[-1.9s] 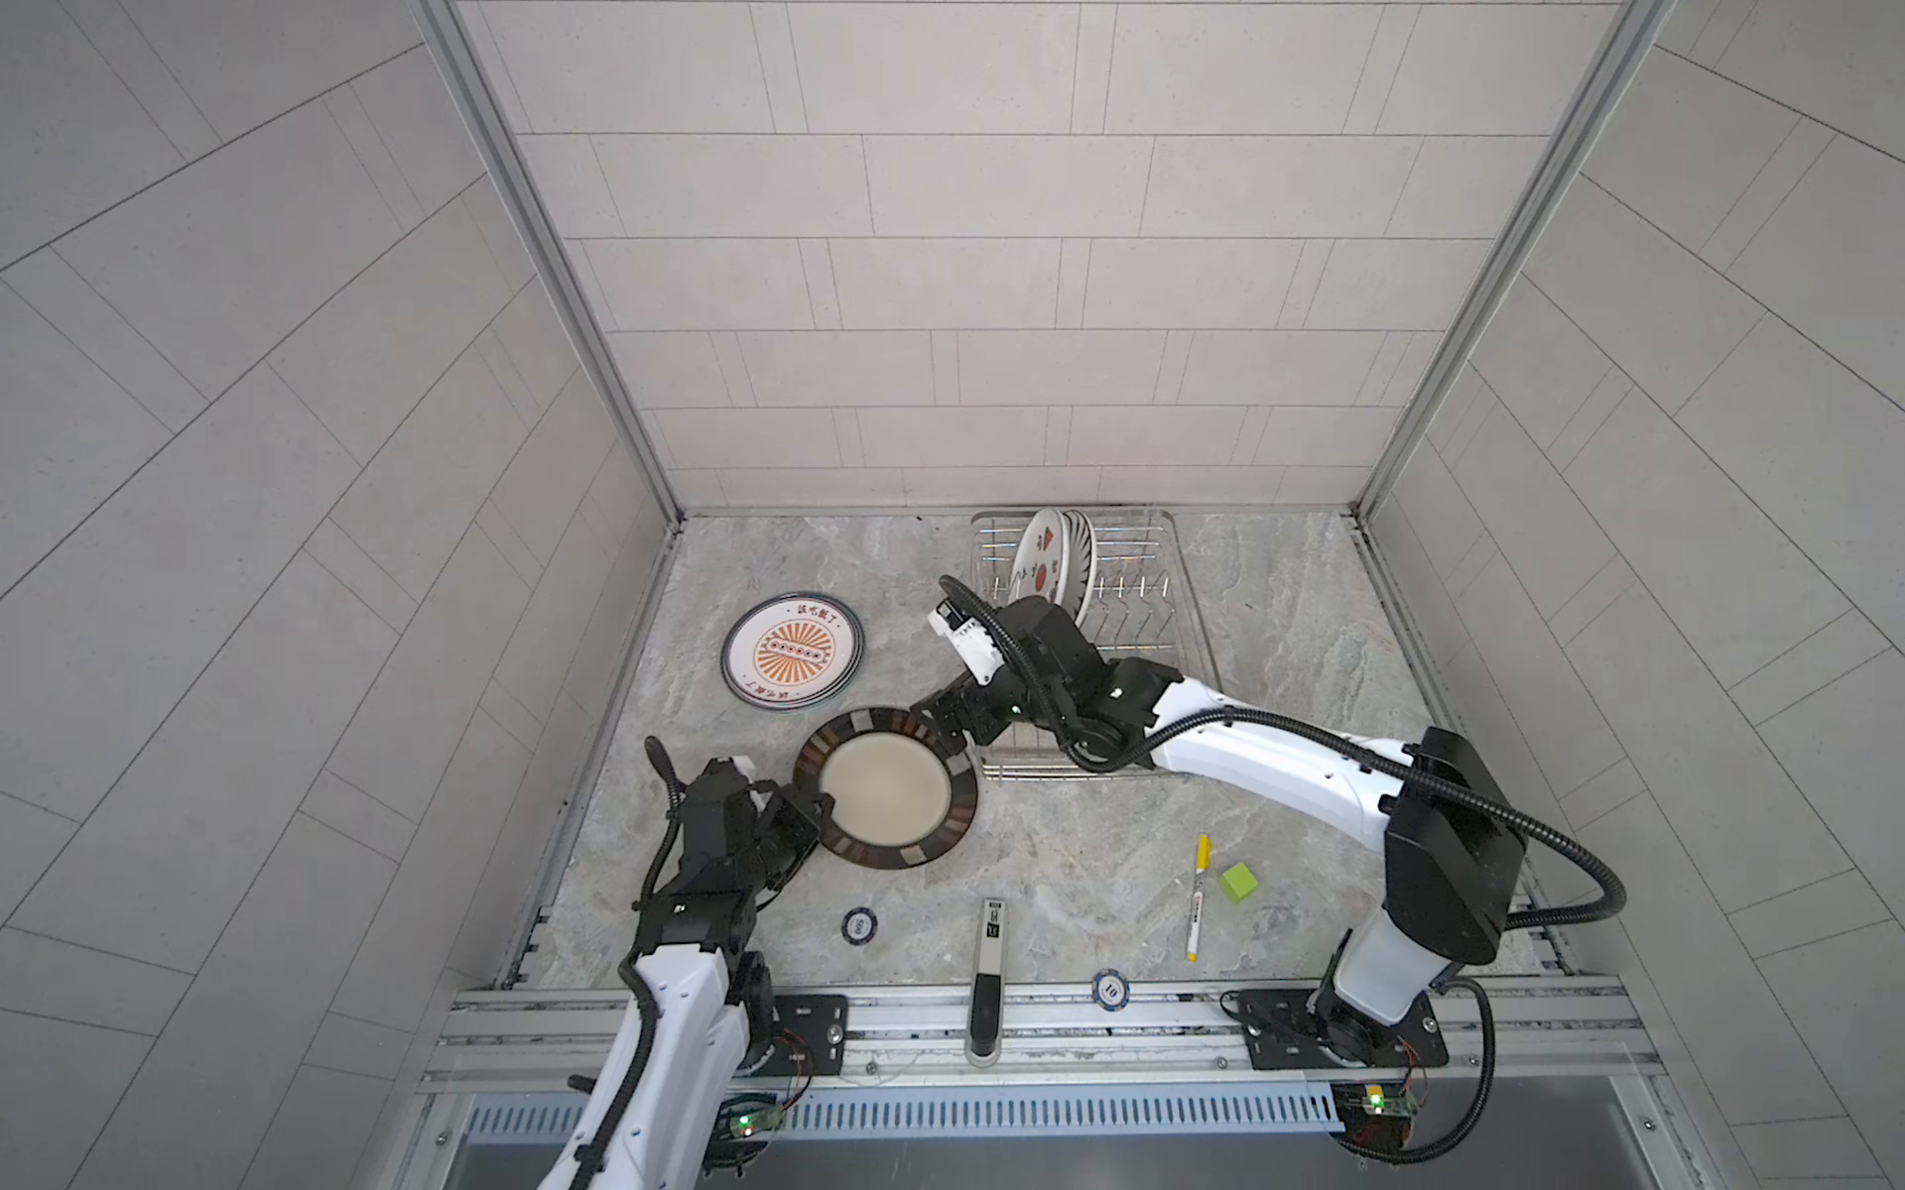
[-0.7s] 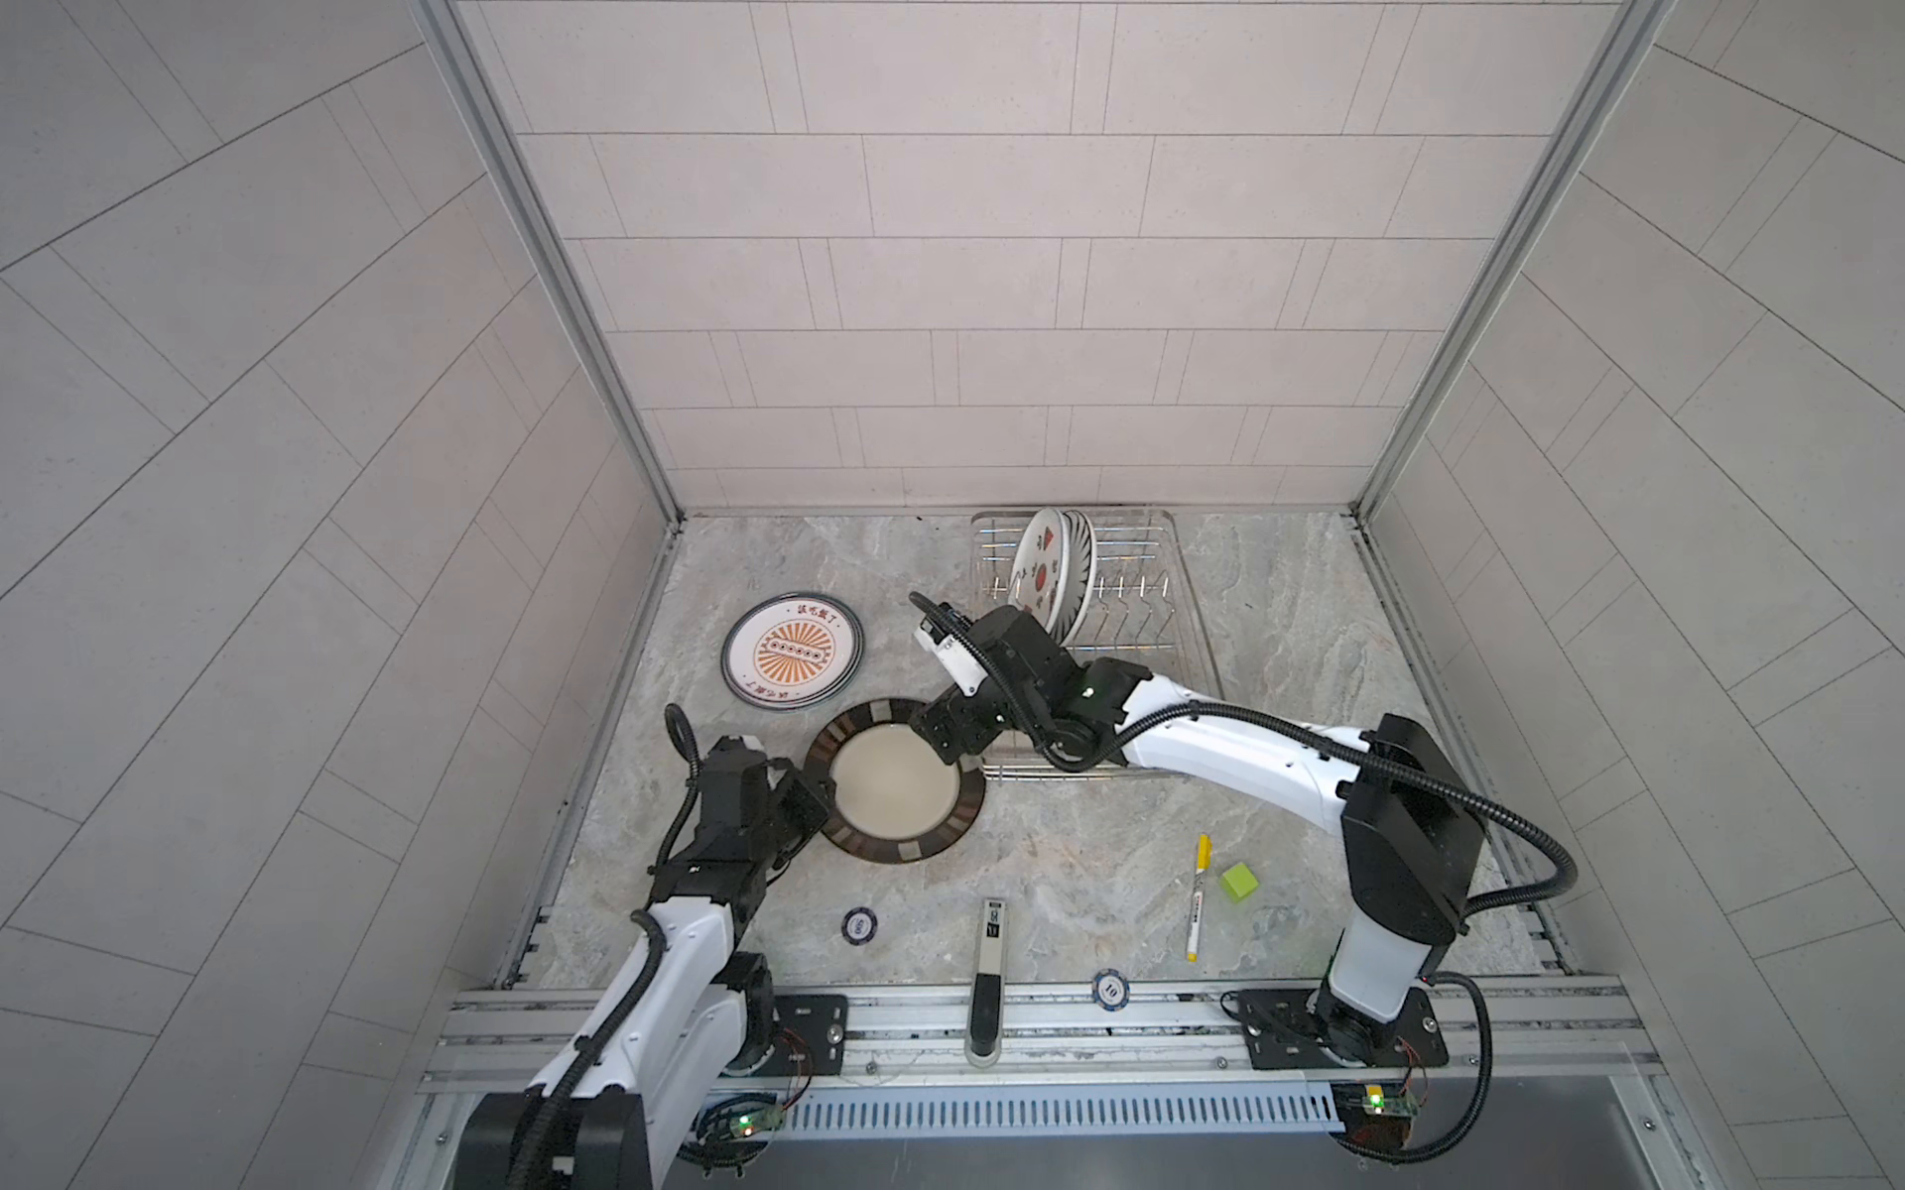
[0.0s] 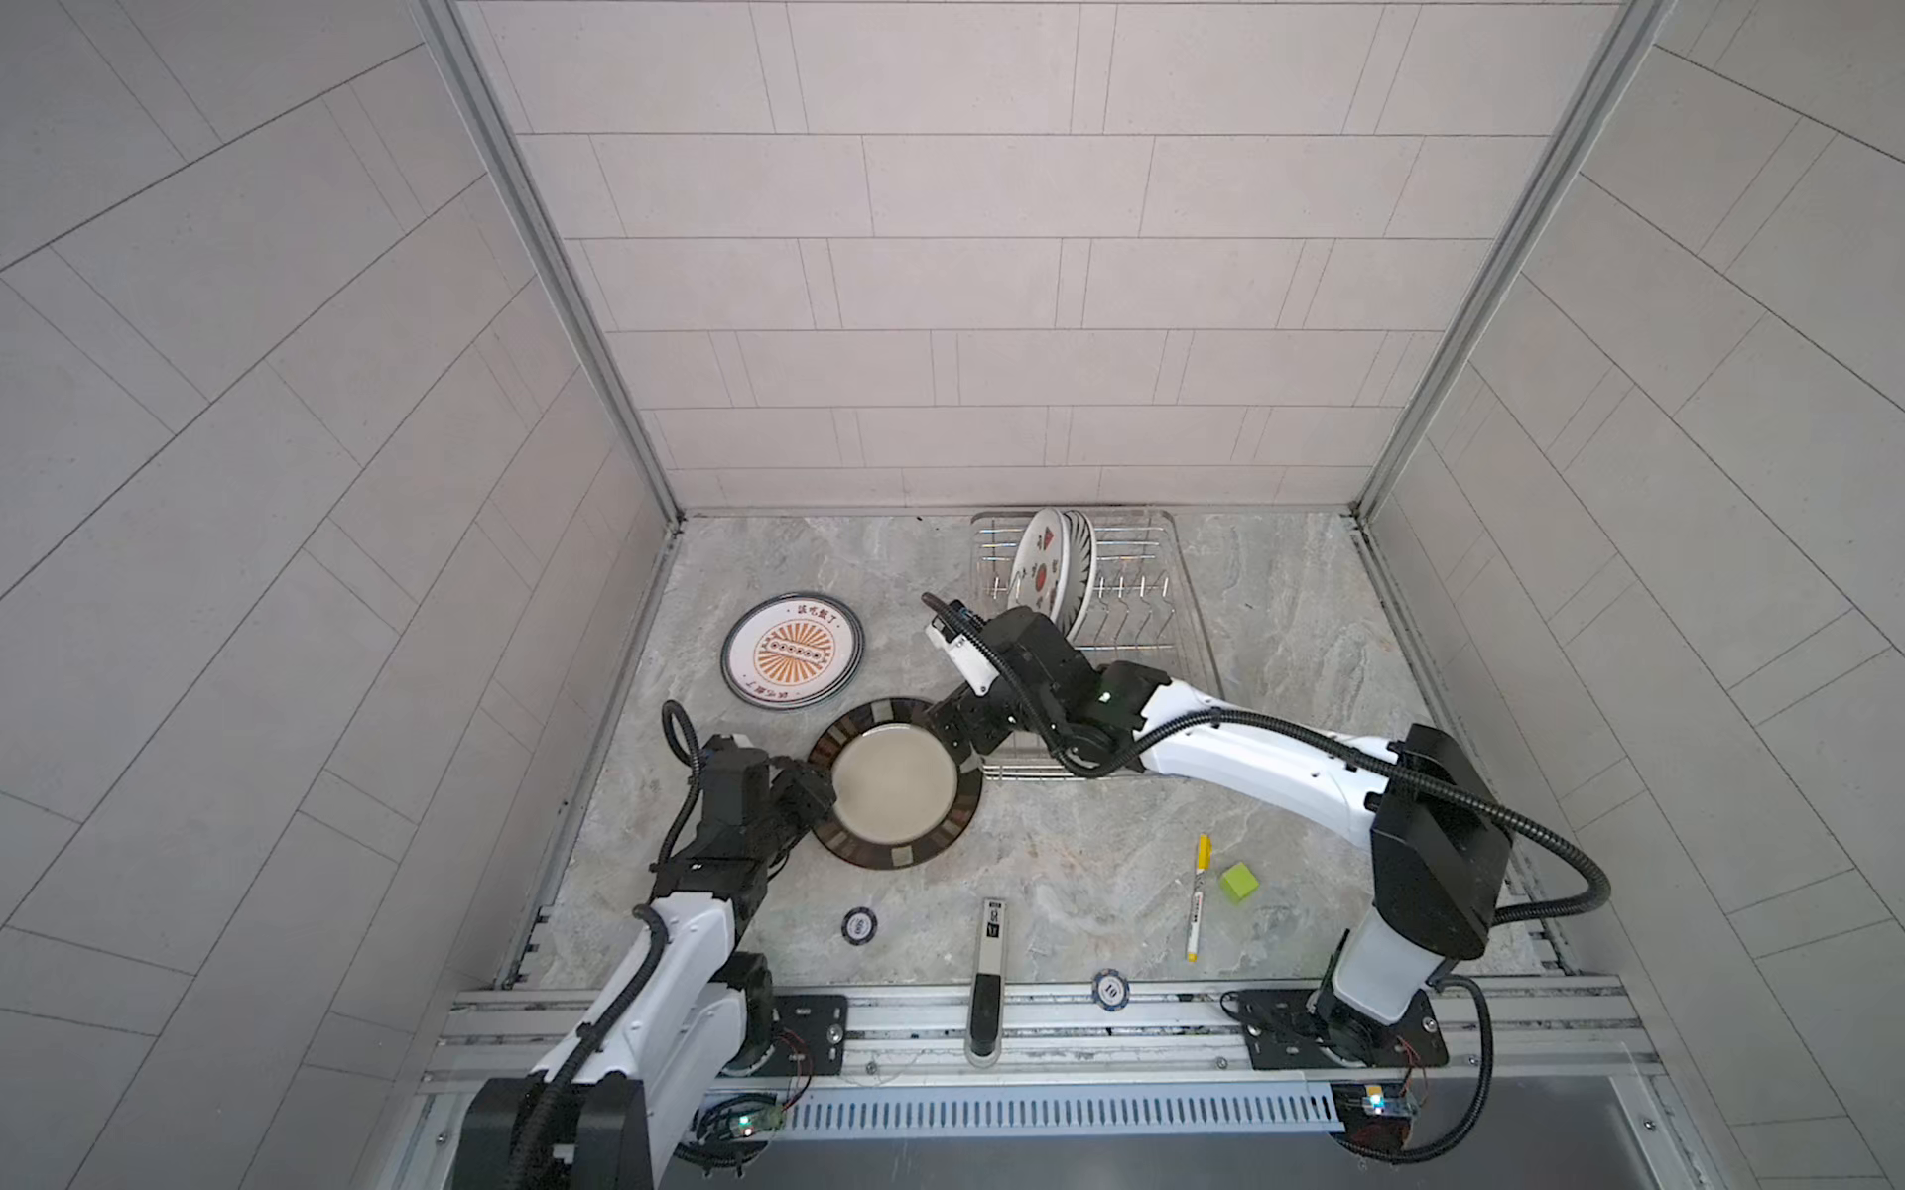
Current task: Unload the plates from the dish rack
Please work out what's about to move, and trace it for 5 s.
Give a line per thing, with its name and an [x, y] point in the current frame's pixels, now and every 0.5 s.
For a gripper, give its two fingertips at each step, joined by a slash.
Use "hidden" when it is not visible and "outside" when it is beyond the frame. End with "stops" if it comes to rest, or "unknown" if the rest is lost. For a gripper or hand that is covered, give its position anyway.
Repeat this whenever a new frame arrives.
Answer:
left gripper: [824, 765]/[833, 794] [816, 735]/[839, 765] [889, 698]/[899, 747] [962, 662]/[959, 729] [996, 653]/[987, 712] [1004, 643]/[995, 702] [1013, 634]/[1004, 694] stops
right gripper: [926, 720]/[961, 759] [949, 708]/[982, 753] [1013, 649]/[1035, 699] [1077, 589]/[1088, 644] [1041, 565]/[1052, 619] [1025, 565]/[1046, 606] [1016, 566]/[1043, 598] stops

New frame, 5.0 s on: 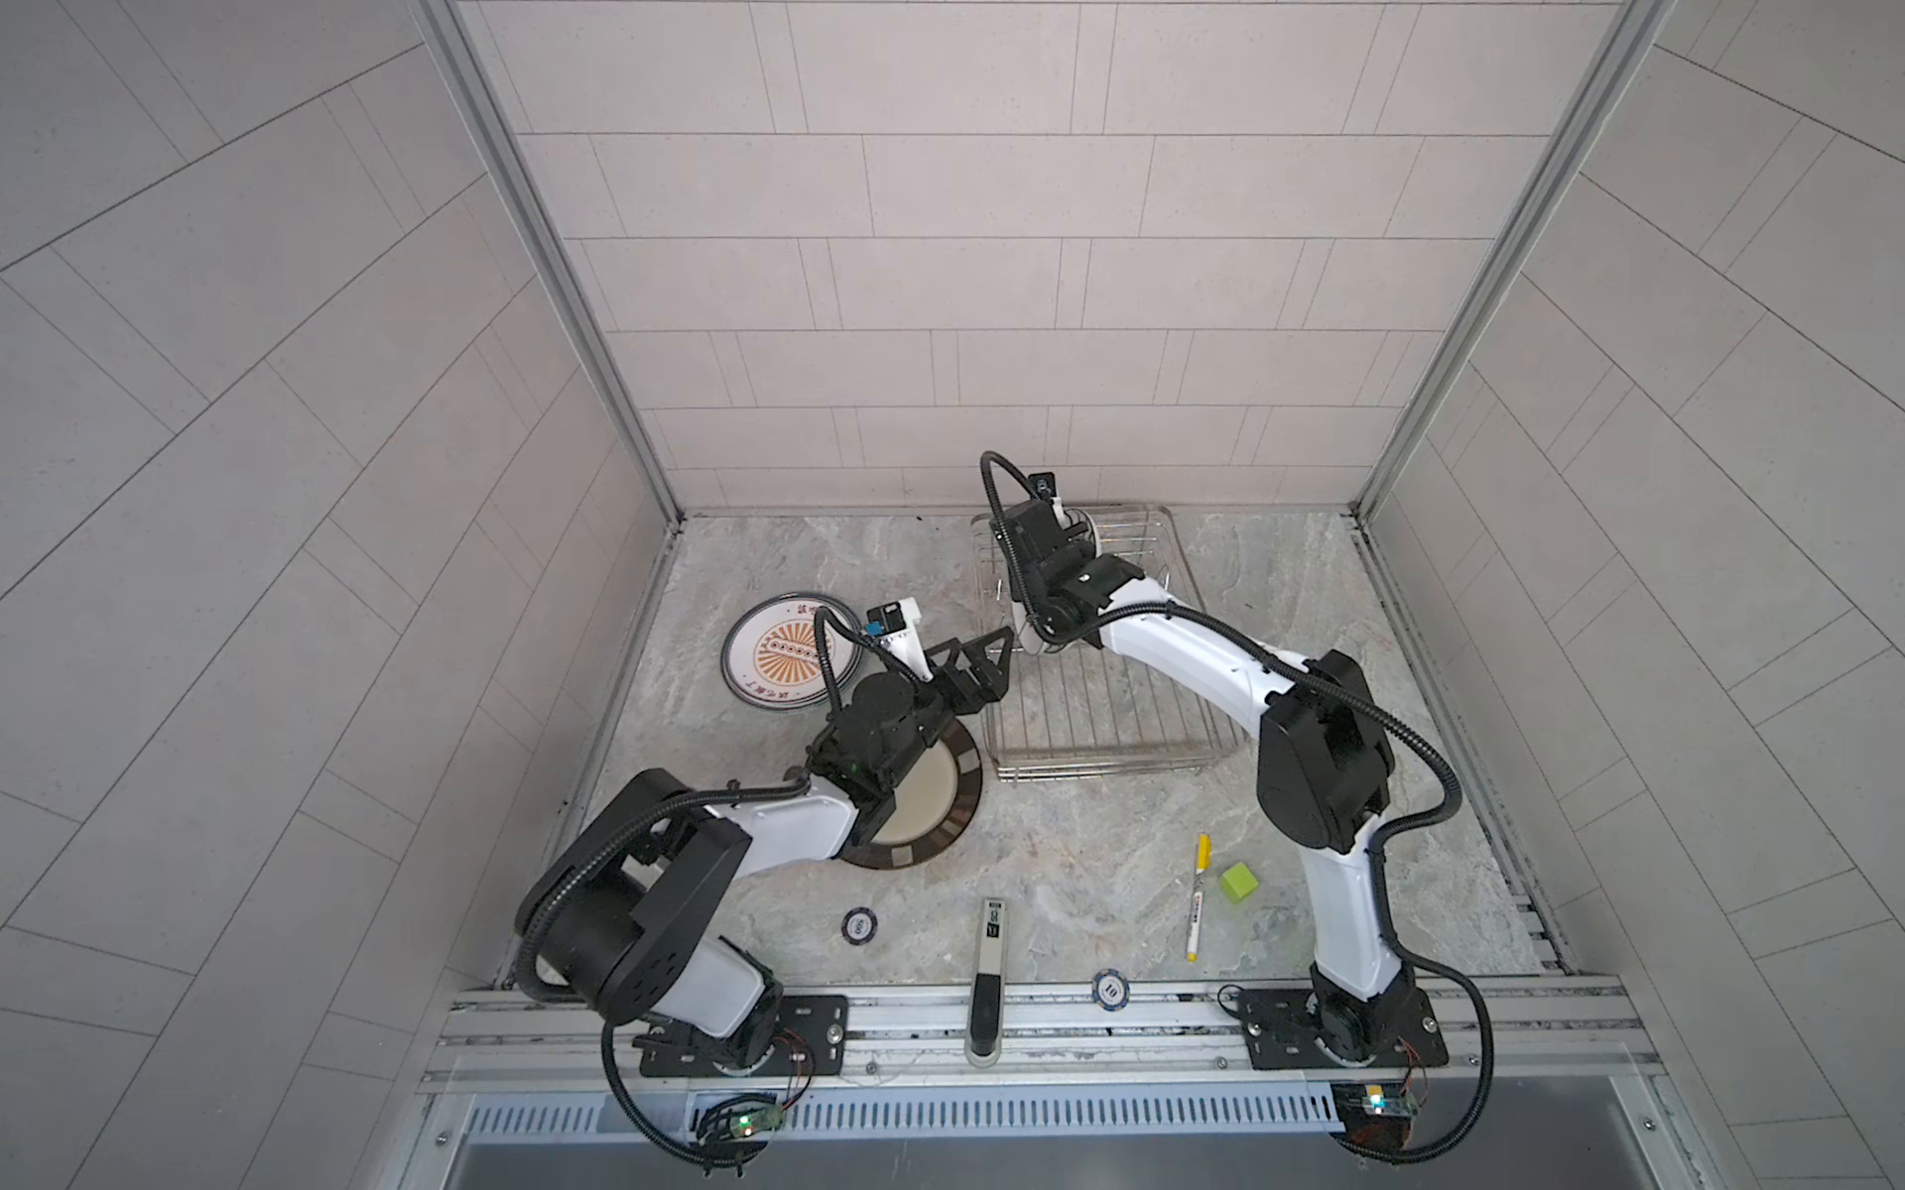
white plate with watermelon pattern: [1033, 577] [1034, 576] [1036, 574] [1048, 576] [1076, 597] [1089, 640] [1066, 657] [1042, 674] [1028, 673] [1019, 665] [1008, 659]
left gripper: [1015, 628]/[1006, 687] [1004, 636]/[997, 695] [994, 643]/[988, 702] [990, 641]/[983, 704] [979, 656]/[969, 721] [978, 679]/[964, 741] [981, 681]/[964, 741] [984, 684]/[964, 741] [975, 681]/[955, 736] [963, 674]/[945, 726] [952, 665]/[939, 711]
right gripper: [1027, 574]/[1039, 586] [1029, 574]/[1040, 586] [1033, 574]/[1045, 586] [1052, 588]/[1063, 603] [1108, 619]/[1113, 641] [1140, 628]/[1145, 667] [1118, 644]/[1129, 682] [1095, 659]/[1112, 698] [1081, 657]/[1099, 697] [1073, 648]/[1088, 689] [1048, 641]/[1067, 692]

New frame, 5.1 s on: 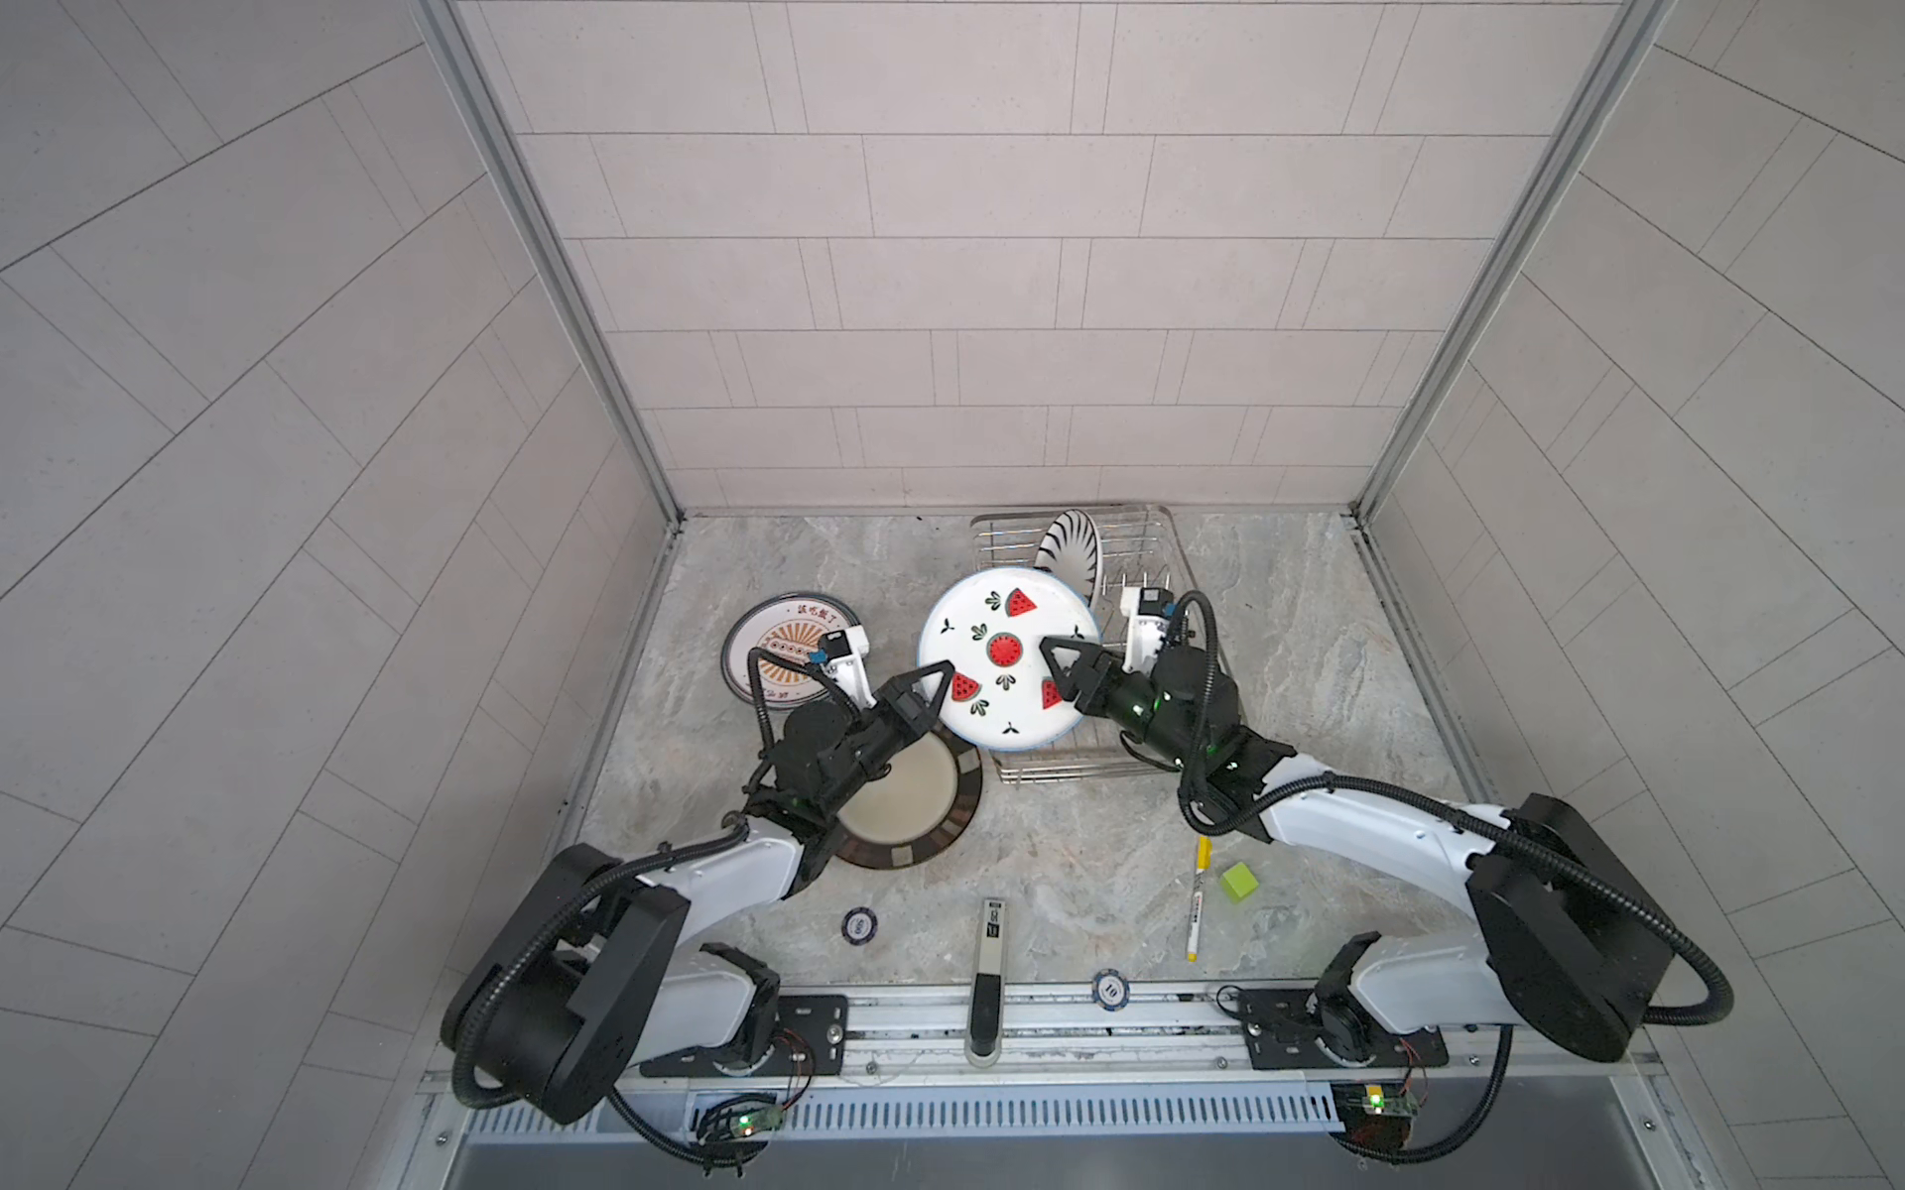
white plate with watermelon pattern: [1006, 657] [997, 666] [961, 673] [920, 672] [884, 696] [869, 735] [870, 768] stops
left gripper: [949, 663]/[938, 708] [941, 672]/[929, 702] [904, 685]/[897, 713] [863, 690]/[857, 720] [833, 717]/[830, 744] [819, 756]/[819, 779] [820, 782]/[817, 805] stops
right gripper: [1042, 640]/[1063, 693] [1021, 654]/[1045, 708] [1010, 652]/[1036, 710] [1015, 652]/[1039, 711] [979, 663]/[1009, 726] [923, 696]/[961, 747] [912, 729]/[958, 775] [906, 753]/[956, 794] stops

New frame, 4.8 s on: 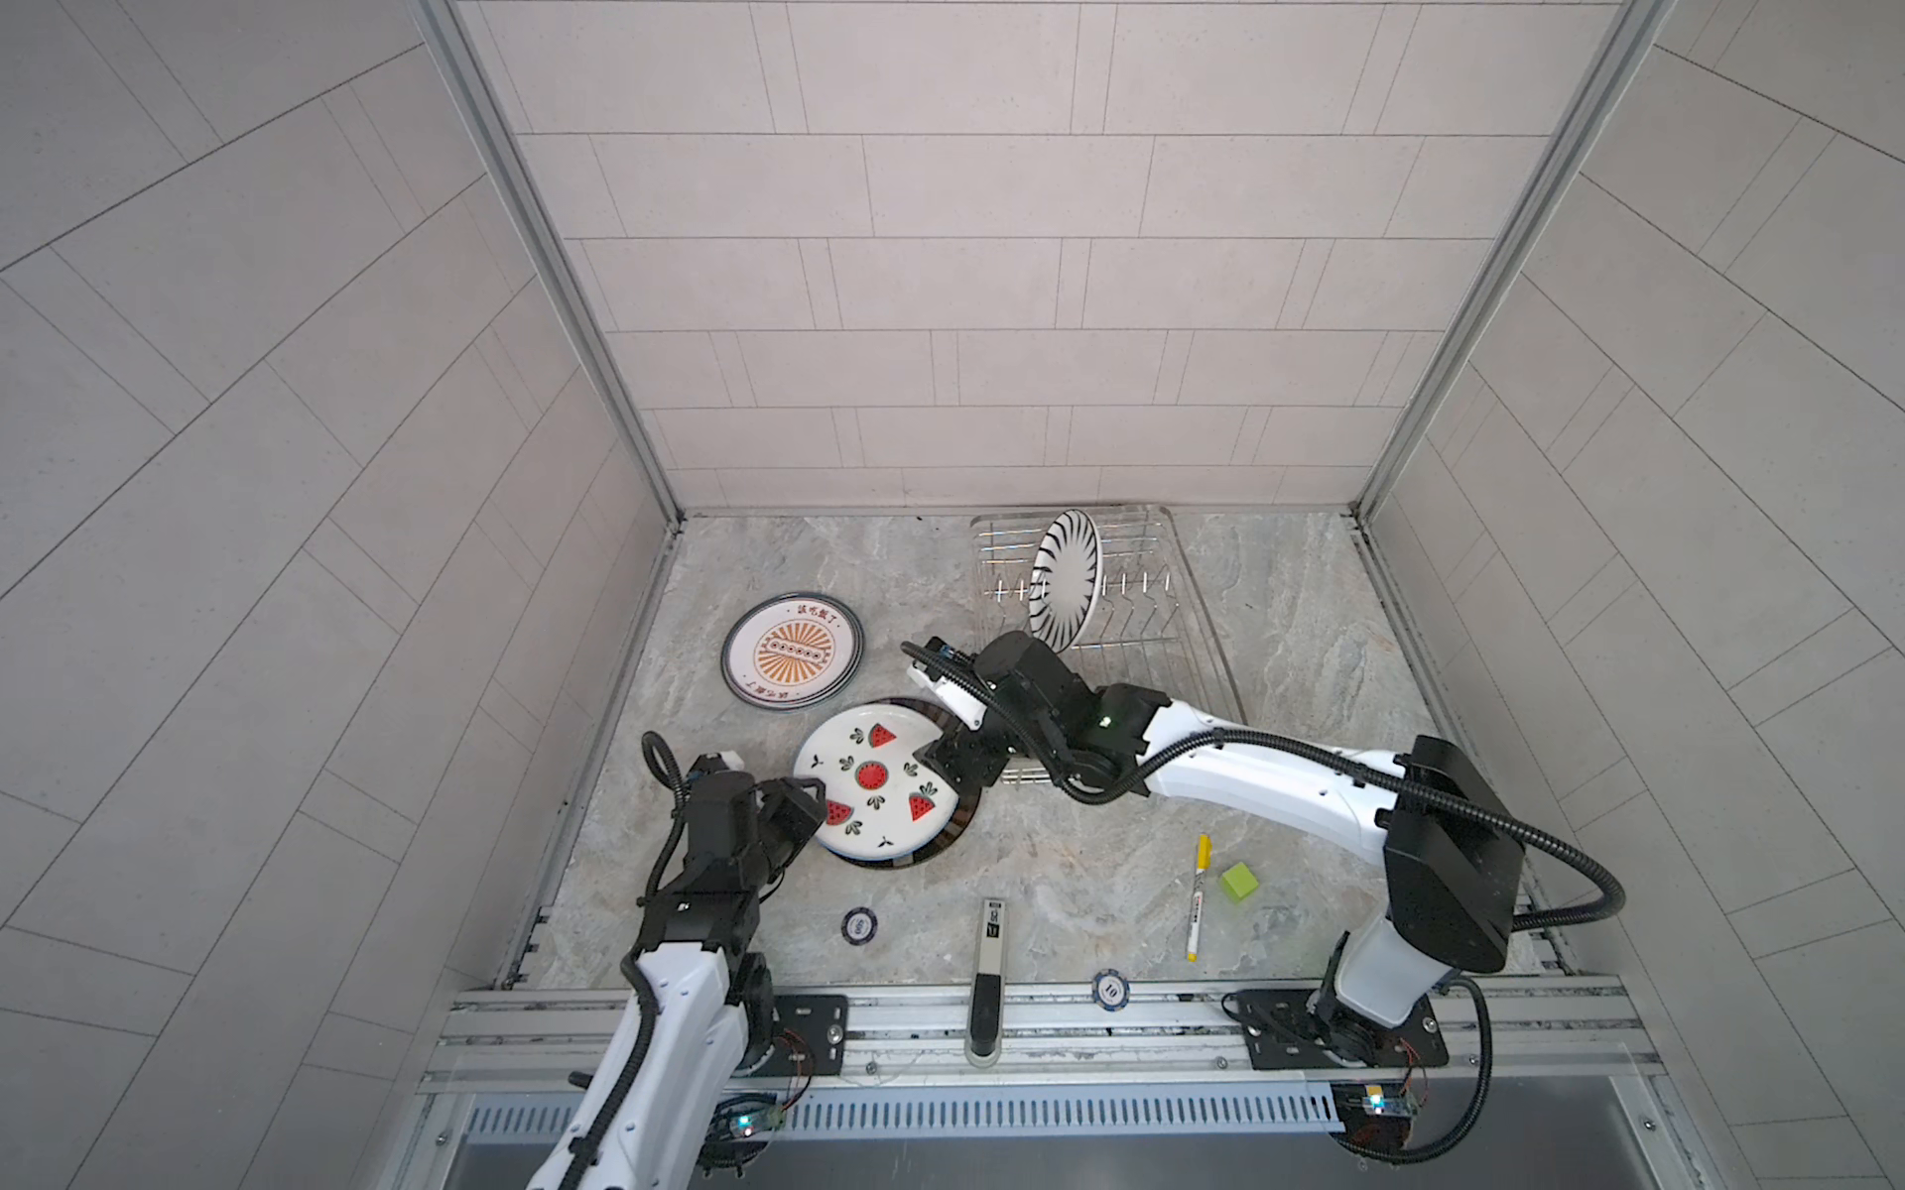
left gripper: [824, 782]/[822, 806] [829, 782]/[828, 806] [833, 781]/[833, 806] [835, 772]/[838, 803] [845, 755]/[850, 793] [890, 708]/[890, 756] [967, 669]/[956, 723] [1000, 654]/[985, 708] stops
right gripper: [917, 756]/[964, 794] [917, 754]/[964, 794] [917, 753]/[964, 794] [921, 748]/[969, 791] [941, 724]/[984, 772] [1018, 628]/[1036, 687] [1098, 544]/[1098, 601] [1072, 541]/[1077, 592] [1064, 544]/[1077, 588] stops

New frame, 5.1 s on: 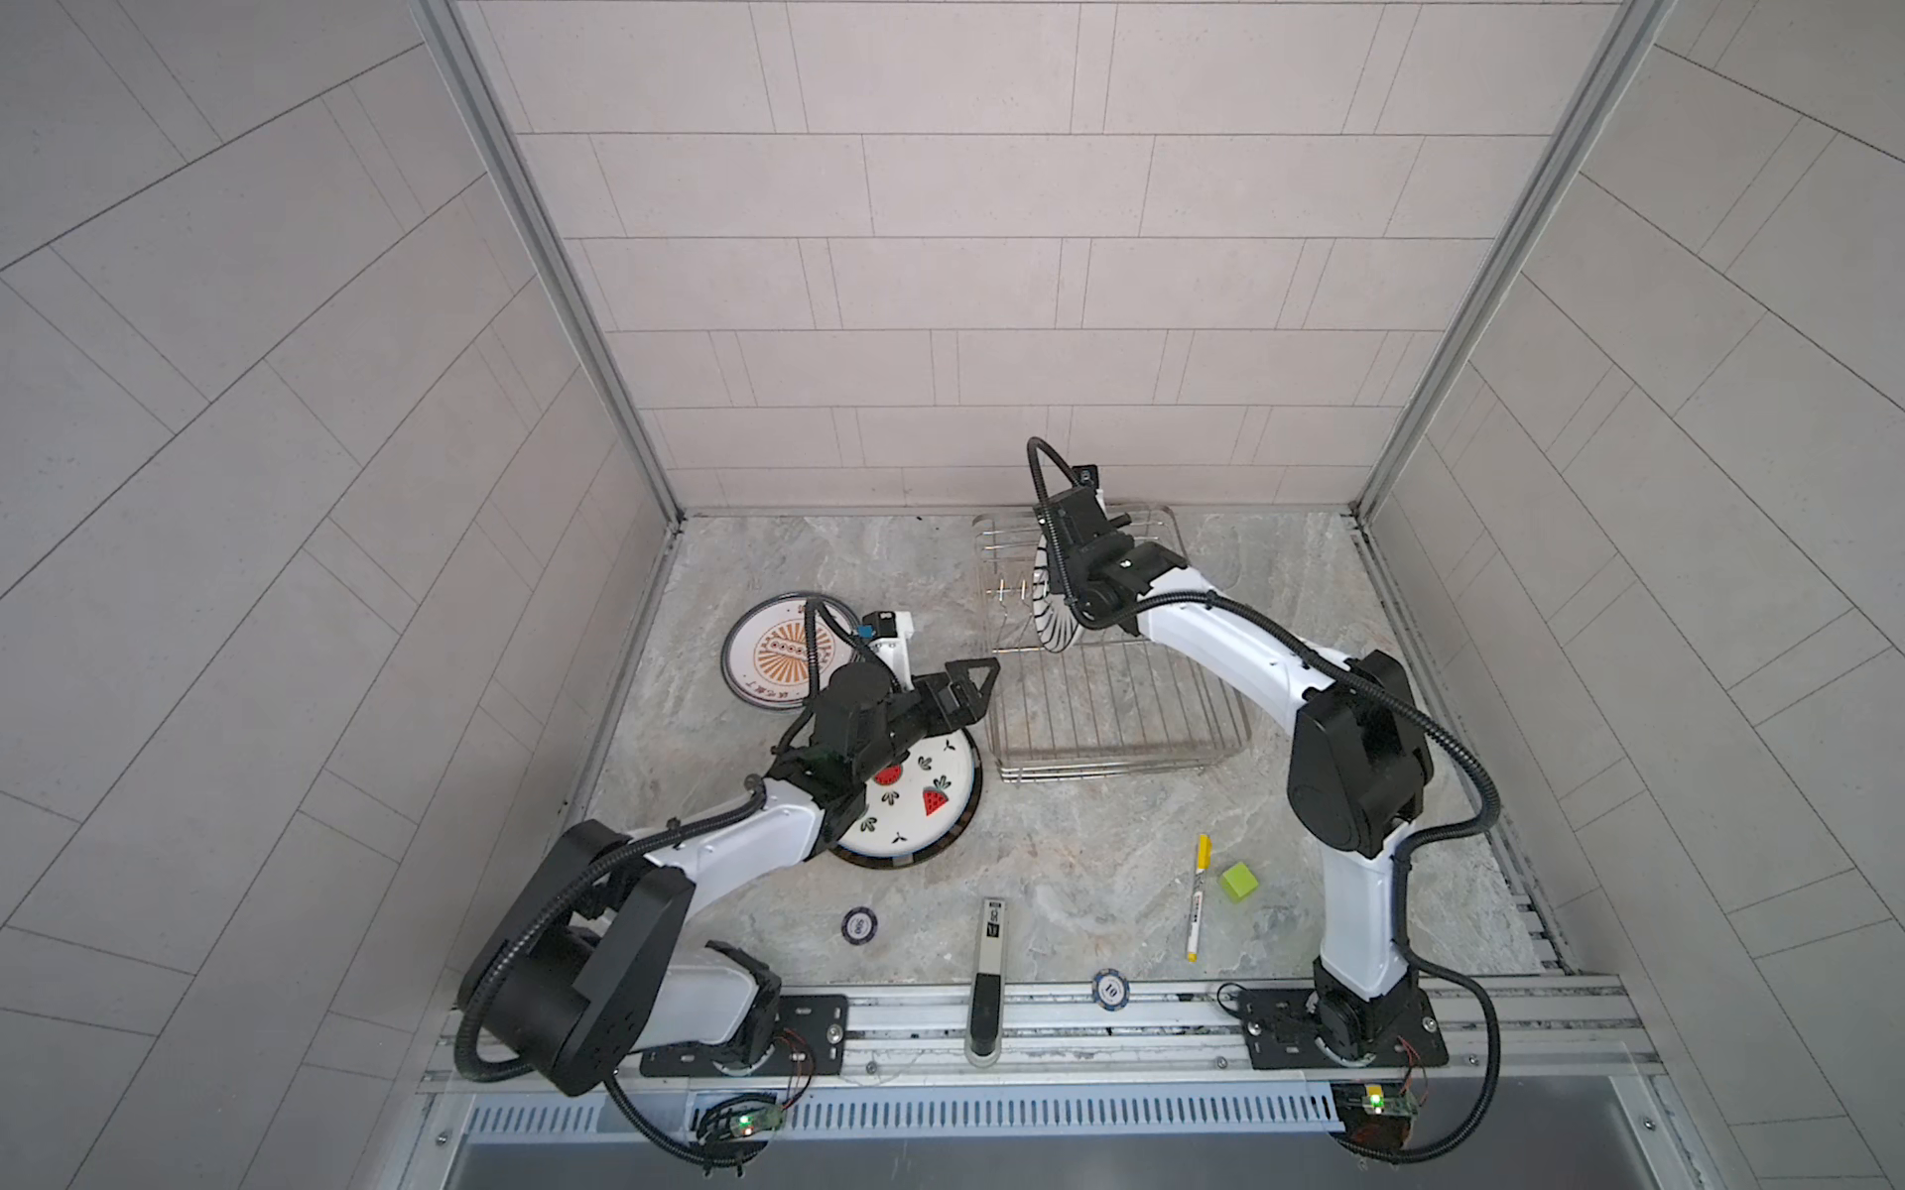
white plate with dark radial stripes: [1063, 580] [1063, 580] [1070, 570] [1081, 561] [1100, 566] [1148, 583] [1126, 595] [1083, 609] stops
left gripper: [997, 657]/[985, 711] [994, 660]/[982, 714] [997, 663]/[982, 716] [995, 663]/[982, 717] [987, 656]/[973, 715] [982, 666]/[968, 728] [1006, 679]/[986, 742] [1023, 639]/[1008, 702] [1041, 617]/[1020, 677] [1042, 624]/[1027, 659] [1038, 626]/[1026, 655]
right gripper: [1060, 556]/[1075, 574] [1057, 556]/[1069, 571] [1059, 549]/[1071, 564] [1069, 545]/[1081, 560] [1095, 554]/[1103, 574] [1187, 578]/[1189, 600] [1189, 585]/[1199, 608] [1149, 592]/[1166, 615] [1146, 600]/[1164, 624] [1143, 601]/[1161, 625] [1129, 601]/[1156, 635]

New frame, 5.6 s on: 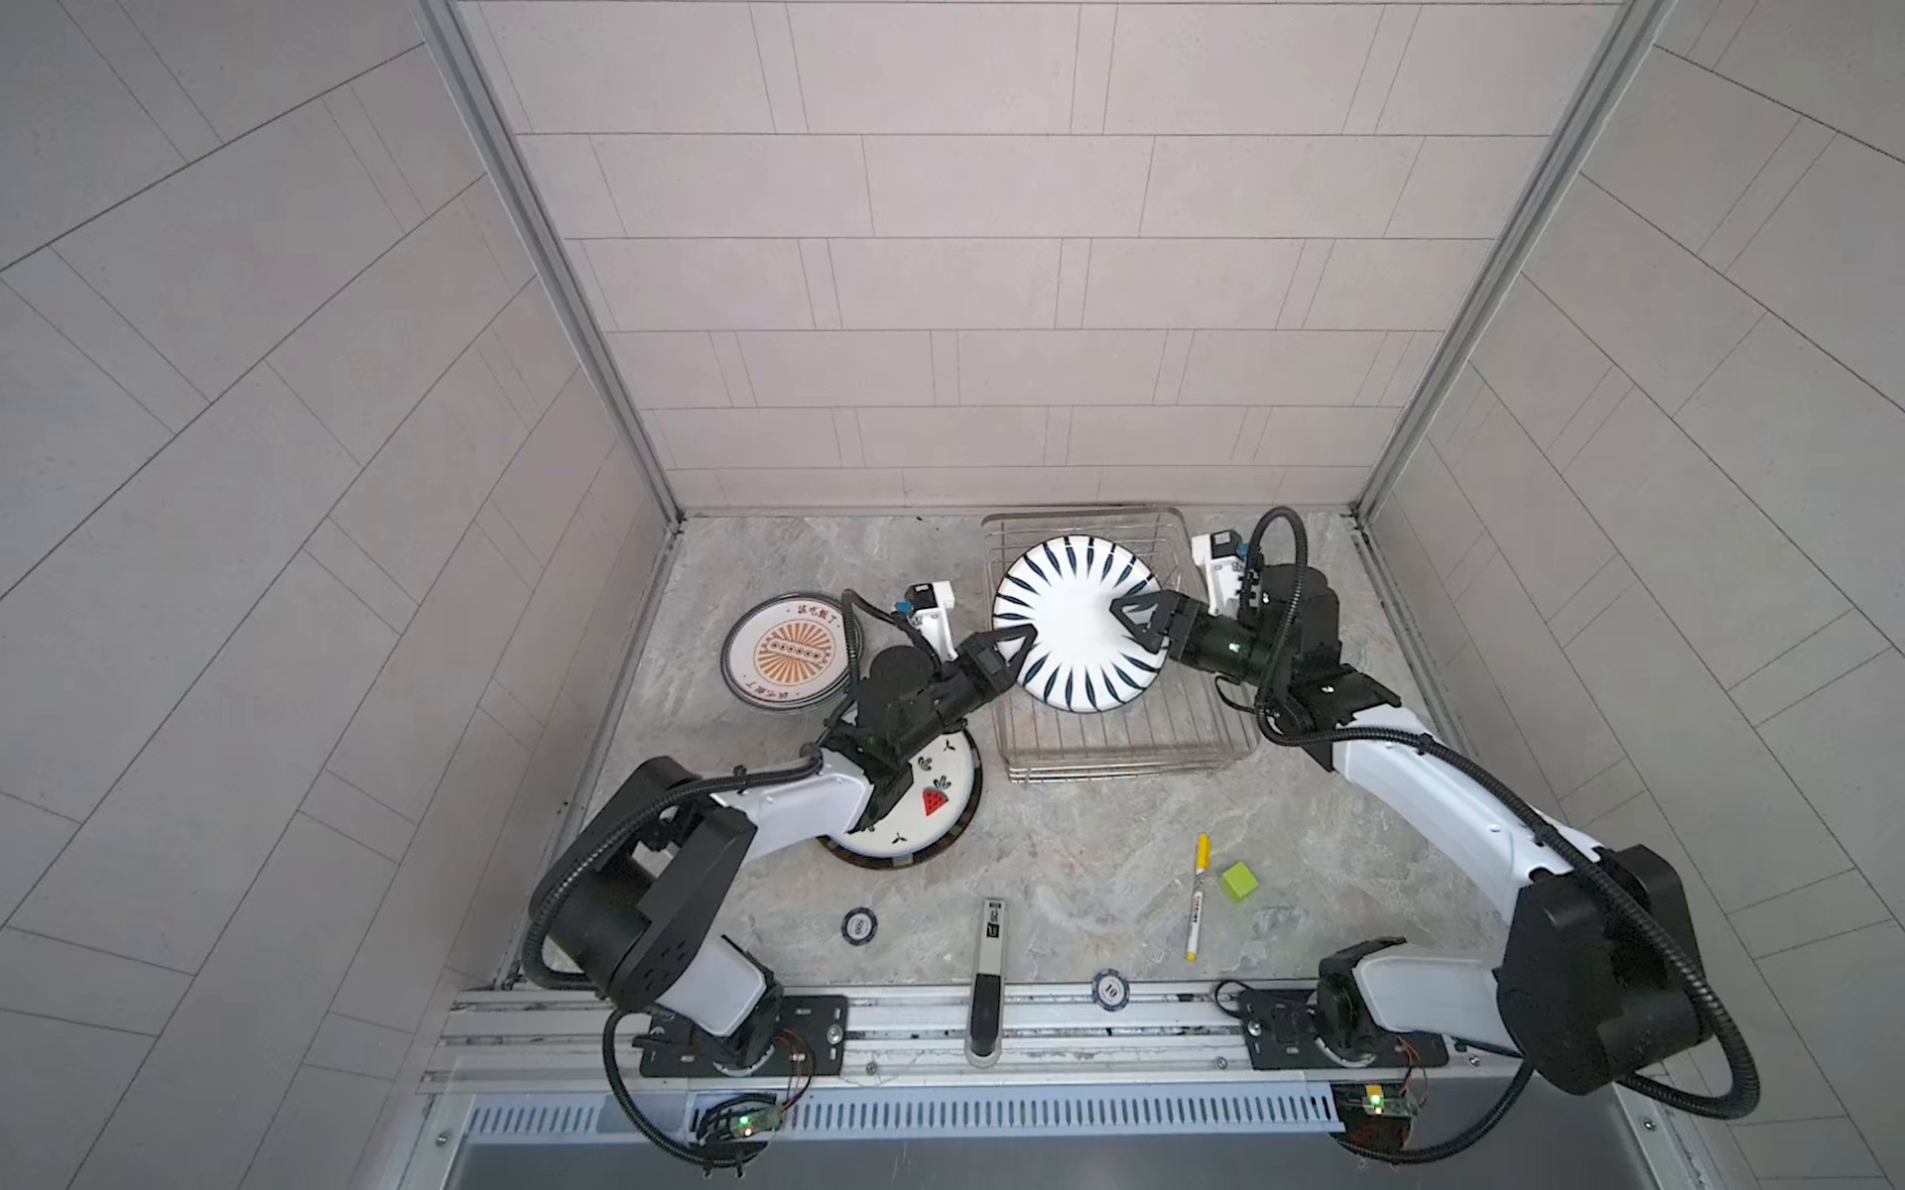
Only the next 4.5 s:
white plate with dark radial stripes: [1077, 622] [1045, 635] [976, 623] [916, 647] [877, 689] [873, 738] [880, 765] stops
left gripper: [1033, 628]/[1024, 652] [1001, 643]/[993, 665] [934, 635]/[929, 662] [875, 663]/[872, 690] [836, 706]/[836, 732] [834, 750]/[834, 773] [836, 772]/[836, 793] stops
right gripper: [1110, 601]/[1149, 649] [1110, 604]/[1143, 656] [1071, 624]/[1108, 681] [1015, 659]/[1057, 716] [972, 674]/[1014, 730] [934, 710]/[982, 763] [910, 728]/[960, 774] [895, 738]/[944, 778] stops

